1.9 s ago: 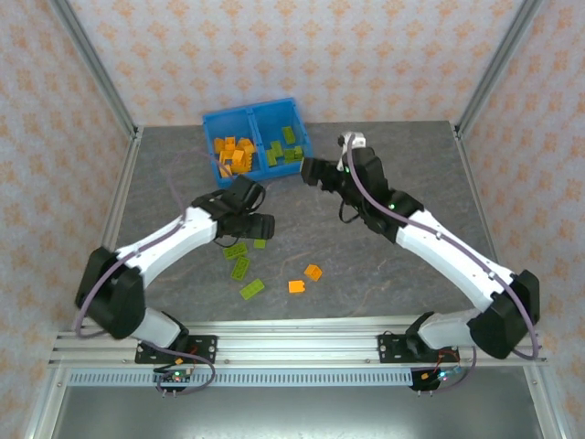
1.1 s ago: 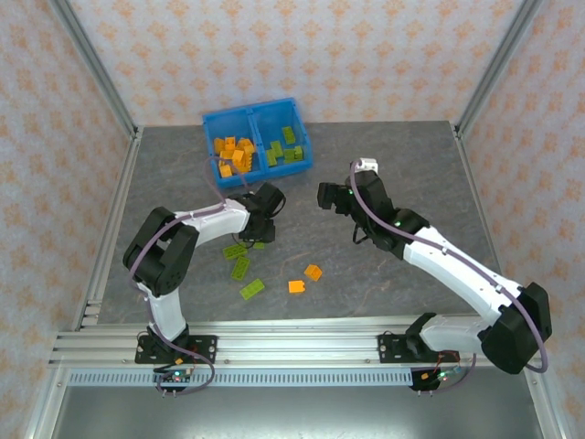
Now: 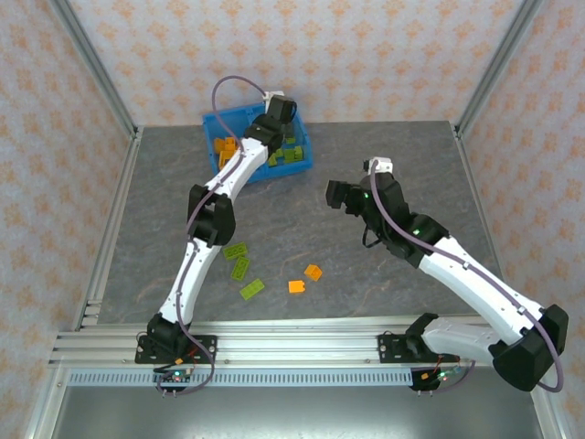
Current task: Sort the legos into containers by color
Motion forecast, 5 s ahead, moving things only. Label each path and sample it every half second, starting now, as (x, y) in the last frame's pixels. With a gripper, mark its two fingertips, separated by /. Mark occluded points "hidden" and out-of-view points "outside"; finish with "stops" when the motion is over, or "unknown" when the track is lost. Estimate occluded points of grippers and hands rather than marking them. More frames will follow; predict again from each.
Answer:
green lego brick: (235, 251) (235, 251) (235, 251) (235, 251) (235, 251) hidden hidden hidden hidden hidden (274, 138)
robot's left gripper: (270, 121)/(280, 120) (264, 113)/(283, 111) (217, 165)/(239, 158) (217, 247)/(249, 239) (221, 255)/(252, 247) (227, 253)/(245, 248) (250, 179)/(270, 175) (273, 135)/(292, 134) (270, 125)/(288, 124) (260, 104)/(288, 100) (238, 135)/(273, 132)
robot's right gripper: (336, 183)/(371, 187) (337, 185)/(372, 189) (327, 189)/(362, 191) (316, 192)/(350, 193) (317, 191)/(350, 193) (317, 192)/(350, 193) (315, 192)/(348, 194) (310, 198)/(341, 198) (313, 197)/(343, 198) (311, 199)/(342, 200) (308, 231)/(339, 227)

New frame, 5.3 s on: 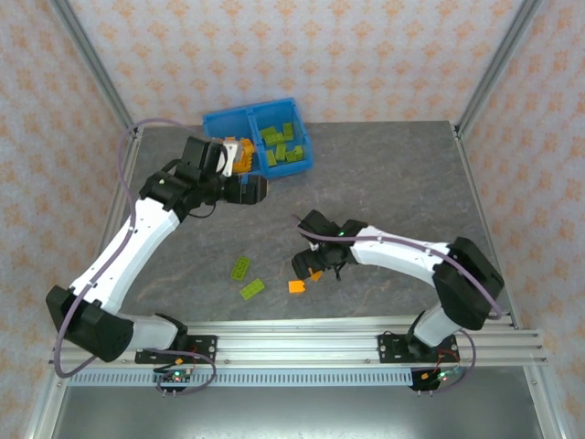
green lego brick: (240, 268) (240, 268) (240, 268) (240, 268) (240, 268) (240, 268) (240, 268) (240, 268) (240, 268) (245, 252) hidden
orange lego brick: (313, 273) hidden hidden hidden hidden (235, 169) (236, 170) (236, 170) (236, 170) (236, 170) hidden
robot's left gripper: (229, 184)/(262, 187) (227, 211)/(256, 224) (240, 222)/(261, 243) (207, 207)/(238, 226) (159, 199)/(199, 201) (159, 200)/(199, 200) (178, 201)/(215, 202) (220, 250)/(253, 253) (231, 265)/(248, 266) (238, 258)/(248, 258) (277, 156)/(287, 156)
robot's right gripper: (302, 268)/(329, 256) (311, 277)/(323, 269) (300, 245)/(308, 243) (236, 169)/(244, 169) (229, 164)/(236, 163) (218, 149)/(233, 150) (235, 143)/(259, 142) (288, 211)/(317, 203) (289, 239)/(314, 233) (294, 238)/(321, 233) (309, 222)/(339, 219)

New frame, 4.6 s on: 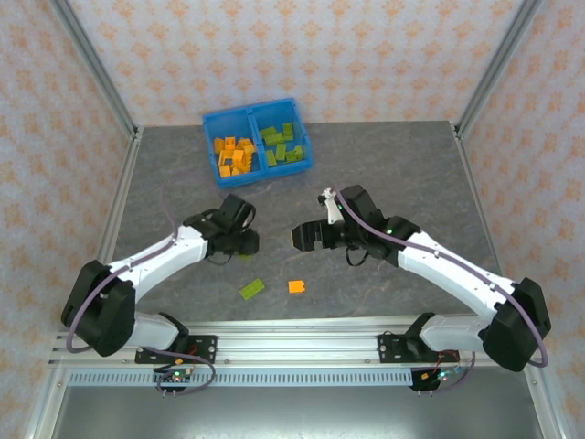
green lego brick: (246, 248) hidden hidden (288, 140) (288, 140) (288, 140) (288, 140) (288, 140) (288, 140) hidden hidden
green lego brick: (251, 289) (251, 289) (251, 289) (251, 289) (251, 289) (251, 289) (251, 289) (249, 289) (262, 265) hidden hidden
robot's left gripper: (244, 244)/(253, 244) (281, 143)/(291, 144) (284, 128)/(293, 128) (278, 128)/(296, 127) (253, 164)/(275, 166) (241, 262)/(262, 268) (242, 286)/(264, 292) (245, 287)/(254, 288) (251, 276)/(260, 276) (287, 167)/(295, 167) (278, 135)/(289, 135)
robot's right gripper: (295, 237)/(322, 231) (313, 220)/(343, 218) (324, 211)/(357, 210) (323, 209)/(356, 208) (317, 205)/(350, 204) (297, 217)/(327, 209) (294, 222)/(323, 213) (294, 228)/(321, 218) (304, 254)/(328, 241) (315, 235)/(343, 224) (319, 230)/(348, 220)

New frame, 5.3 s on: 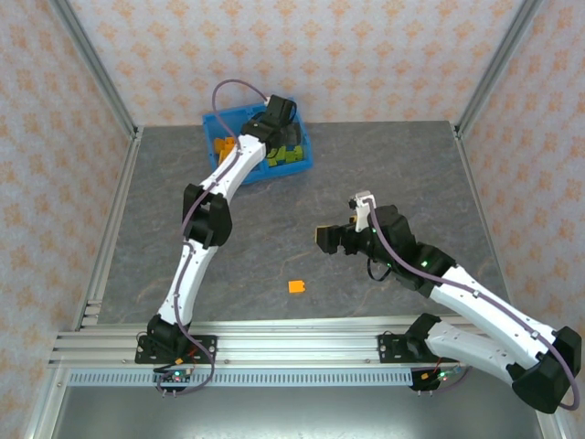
orange lego brick: (296, 286) (296, 286) (296, 286) (296, 286) hidden hidden hidden (239, 157) stops
robot's left gripper: (274, 133)/(292, 132) (242, 137)/(271, 135) (211, 200)/(246, 206) (208, 211)/(242, 220) (204, 211)/(238, 220) (154, 206)/(196, 208) (150, 206)/(192, 206) (158, 208)/(197, 201) (153, 216)/(188, 209) (172, 208)/(204, 204) (178, 203)/(210, 201)
robot's right gripper: (320, 228)/(349, 219) (310, 246)/(340, 237) (291, 279)/(322, 274) (288, 286)/(311, 283) (294, 273)/(306, 272) (240, 171)/(251, 171) (229, 152)/(246, 152) (239, 127)/(265, 125) (373, 176)/(411, 182) (407, 203)/(438, 213) (402, 202)/(432, 211)

